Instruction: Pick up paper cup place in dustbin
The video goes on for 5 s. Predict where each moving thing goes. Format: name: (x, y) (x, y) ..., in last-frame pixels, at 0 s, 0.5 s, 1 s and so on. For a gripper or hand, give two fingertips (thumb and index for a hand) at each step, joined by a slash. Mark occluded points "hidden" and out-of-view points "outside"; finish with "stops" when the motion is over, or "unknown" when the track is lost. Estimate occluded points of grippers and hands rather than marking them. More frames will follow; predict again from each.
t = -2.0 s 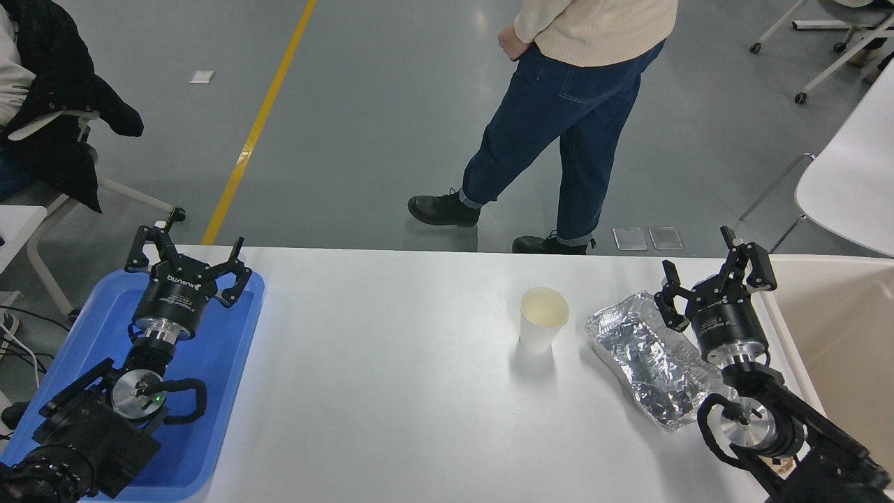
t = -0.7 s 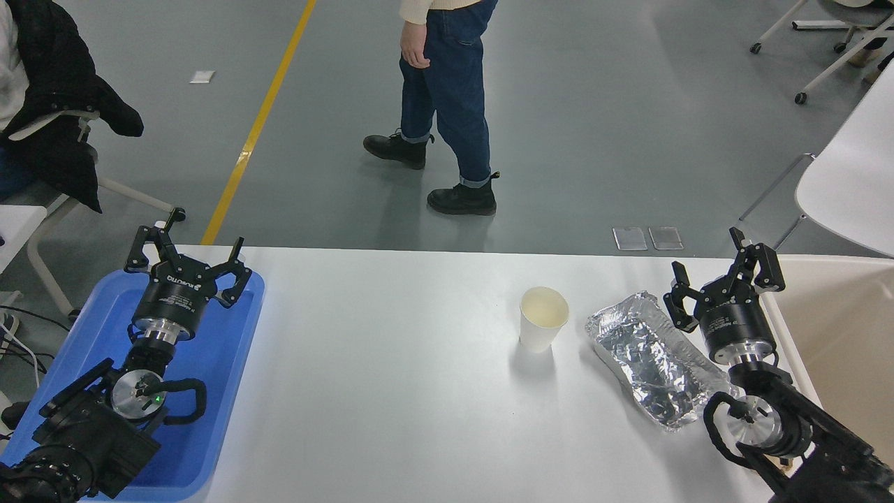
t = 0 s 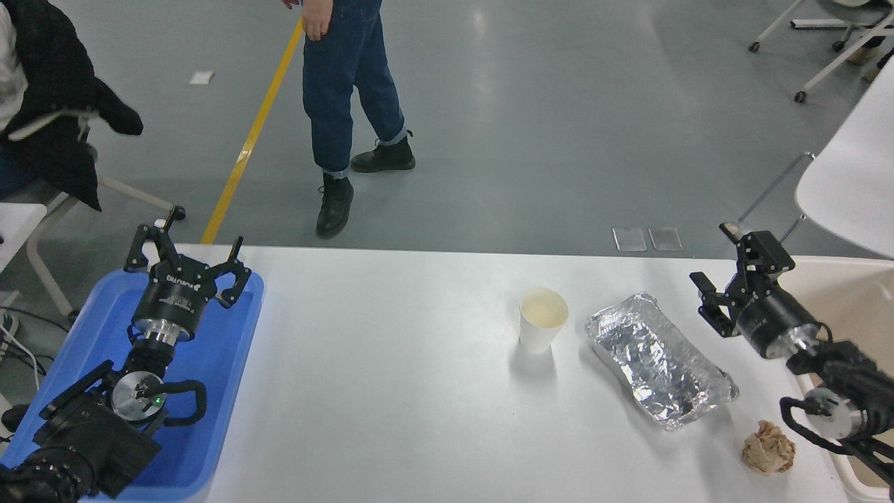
human hand on the left: (298, 3)/(289, 8) (220, 15)/(222, 28) (154, 52)/(159, 68) (86, 48)/(94, 64) (60, 16)/(66, 27) (84, 9)/(93, 22) (110, 15)/(117, 28) (129, 23)/(114, 32) (91, 18)/(80, 25) (50, 16)/(47, 24) (39, 17)/(40, 26)
human hand on the right: (304, 29)/(313, 39) (243, 58)/(253, 69) (264, 64)/(276, 77) (199, 47)/(208, 59) (180, 12)/(191, 18) (188, 6)/(198, 11) (209, 28)/(229, 27) (206, 35)/(226, 32) (172, 37)/(193, 35) (141, 40)/(162, 40) (135, 42)/(155, 41)
robot's right gripper: (718, 228)/(693, 273) (703, 244)/(723, 284) (681, 279)/(733, 303) (672, 231)/(745, 230) (623, 208)/(696, 201) (591, 229)/(662, 220) (538, 280)/(598, 270) (538, 298)/(592, 296) (552, 305)/(603, 305) (575, 315)/(575, 315) (569, 326)/(569, 326)

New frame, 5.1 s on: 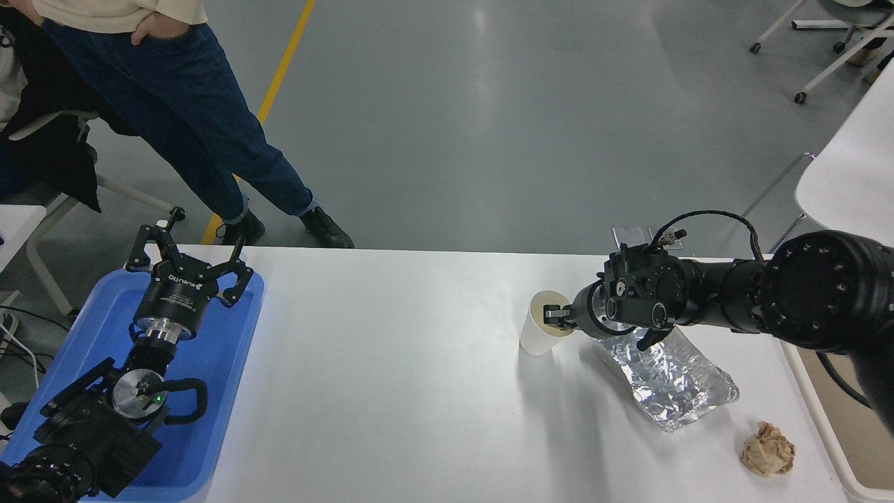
white paper cup: (545, 323) (539, 328) (577, 233) (642, 176) (739, 177) (869, 236) (887, 353) (887, 345) (884, 345) hidden hidden
human hand on the right: (134, 42)/(155, 41) (122, 46)/(143, 47) (113, 50)/(136, 53) (113, 49)/(135, 52) (106, 47)/(128, 53) (104, 53)/(125, 57) (113, 49)/(136, 54) (115, 50)/(136, 54) (117, 49)/(138, 51) (122, 45)/(143, 45) (136, 42)/(157, 41)
robot's right gripper: (567, 325)/(567, 325) (565, 328)/(565, 328) (606, 235)/(606, 235) (673, 175)/(673, 175) (774, 179)/(774, 179) outside outside outside outside outside (884, 321)/outside

